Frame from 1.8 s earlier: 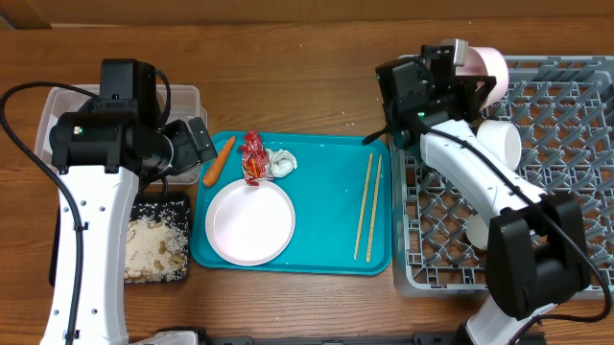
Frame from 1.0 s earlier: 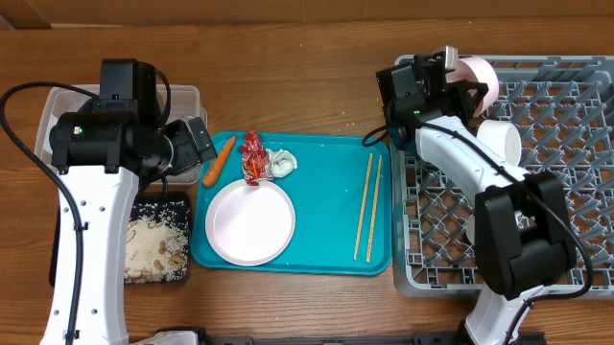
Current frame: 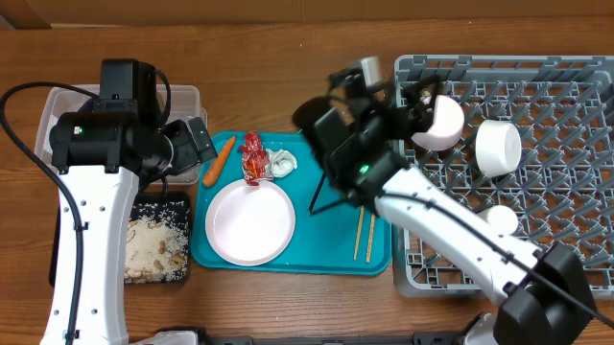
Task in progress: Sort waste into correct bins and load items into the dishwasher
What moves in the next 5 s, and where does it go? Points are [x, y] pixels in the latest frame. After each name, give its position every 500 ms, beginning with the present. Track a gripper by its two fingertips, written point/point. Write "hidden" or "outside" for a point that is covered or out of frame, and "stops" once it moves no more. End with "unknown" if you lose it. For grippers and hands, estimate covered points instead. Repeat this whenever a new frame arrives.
wooden chopstick: [363, 206] [363, 206] [363, 206] [363, 206] [363, 201] [364, 196] [365, 193] hidden hidden hidden [423, 144]
robot's right gripper: [396, 90]/[436, 86] [331, 169]/[368, 150] [357, 179]/[379, 181] [358, 199]/[374, 203] [359, 199]/[375, 202] [363, 212]/[364, 212] [368, 168]/[368, 168] [431, 140]/[432, 140] [397, 162]/[414, 158] [365, 208]/[383, 204] [368, 206]/[383, 203]

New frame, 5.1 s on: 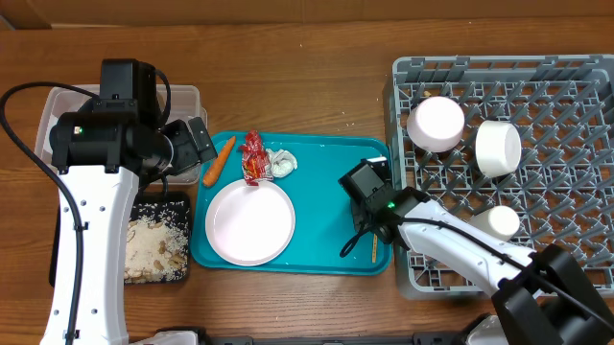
wooden chopstick: [377, 209] [377, 209] [377, 209] [379, 209] [379, 209] [379, 209] [377, 210] [369, 214] [376, 163] [416, 147] [420, 168]
robot's right gripper: [369, 206]/[382, 203] [368, 210]/[382, 206] [353, 210]/[363, 206] [366, 218]/[375, 215] [369, 210]/[378, 207] [369, 207]/[380, 204] [369, 208]/[380, 205] [368, 209]/[369, 209] [369, 154]/[369, 154] [431, 139]/[431, 139] [407, 161]/[429, 157]

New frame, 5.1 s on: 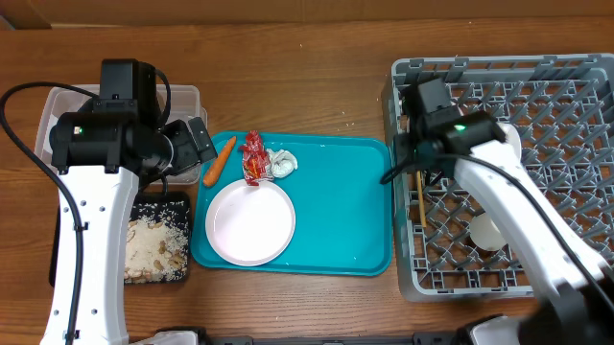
crumpled white napkin: [281, 163] [281, 163] [281, 163] [281, 163] [281, 163] [285, 173] [281, 164] [207, 148] [152, 153] [129, 147] [107, 140]
robot's left gripper: [158, 173]/[208, 149] [158, 169]/[208, 145] [167, 159]/[216, 136] [247, 147]/[284, 146] [271, 148]/[297, 150] [291, 163]/[291, 163] [289, 148]/[289, 148] [187, 112]/[188, 112] [191, 120]/[211, 117] [248, 155]/[275, 153] [257, 167]/[267, 166]
robot's right gripper: [403, 153]/[426, 150] [459, 156]/[524, 149] [473, 187]/[539, 180] stops

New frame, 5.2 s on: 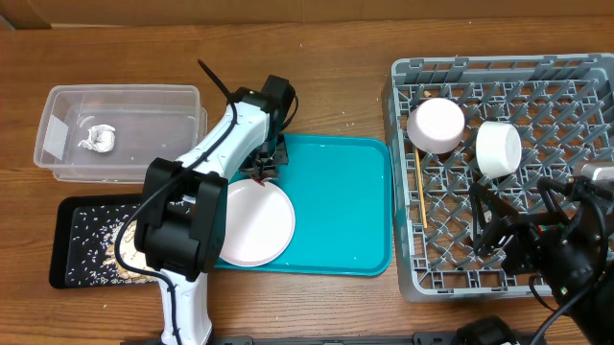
red snack wrapper: [262, 161] [258, 162] [258, 165] [257, 149] [203, 134] [168, 135] [168, 140] [168, 140] [168, 140] [168, 140] hidden
orange carrot: hidden [219, 162] hidden [219, 162] [219, 162] hidden hidden [219, 162] [224, 166] [233, 161] [221, 167]
pale pink plate: [250, 222] [250, 222] [250, 222] [250, 222] [250, 222] [250, 222] [250, 222] [250, 222] [250, 222] [265, 223] [265, 223]
robot's left gripper: [260, 170]/[260, 170] [251, 135]/[259, 134] [239, 172]/[259, 168] [254, 148]/[254, 148] [181, 131]/[181, 131] [170, 121]/[188, 116] [243, 142]/[277, 149] [218, 150]/[245, 154] [228, 158]/[240, 162] [238, 149]/[241, 150] [223, 132]/[227, 133]

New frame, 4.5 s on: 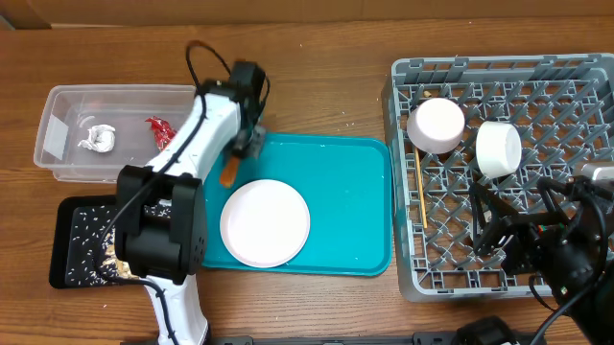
orange carrot: [233, 161] [221, 167] [207, 178] [185, 213] [162, 247] [156, 253] [155, 253] [154, 252] [153, 252] [153, 252] hidden
pale pink plate: [265, 223] [265, 223] [265, 223] [265, 223] [265, 223] [265, 223] [265, 223] [265, 223] [259, 212] [274, 175] [360, 84]
robot's left gripper: [238, 149]/[241, 150] [223, 132]/[227, 133] [199, 170]/[203, 170] [152, 247]/[155, 244] [139, 259]/[151, 234] [200, 168]/[222, 162] [315, 219]/[334, 223] [298, 218]/[323, 221] [292, 221]/[308, 226] [308, 198]/[308, 198] [380, 75]/[380, 75]

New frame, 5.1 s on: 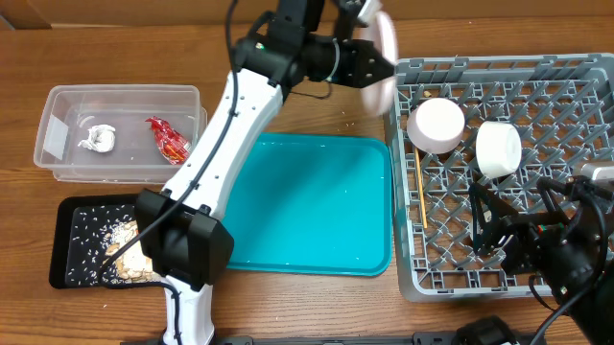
pale pink plate: [380, 63] [459, 110] [477, 138] [471, 147] [469, 157] [464, 170] [462, 180] stops
robot's left gripper: [400, 71]/[400, 71] [491, 124]/[491, 124] [481, 152]/[482, 152] [495, 159]/[495, 159] [491, 156]/[491, 156] [482, 162]/[493, 159] [455, 141]/[488, 125] [383, 90]/[410, 75] [191, 121]/[247, 106] [154, 129]/[216, 113] [155, 129]/[217, 113]
robot's right gripper: [473, 188]/[538, 181] [473, 188]/[538, 181] [473, 188]/[538, 181] [473, 188]/[538, 181] [473, 188]/[538, 181] [473, 188]/[538, 181] [473, 188]/[538, 181] [473, 188]/[538, 181] [473, 188]/[538, 181] [473, 189]/[538, 182] [497, 178]/[564, 179]

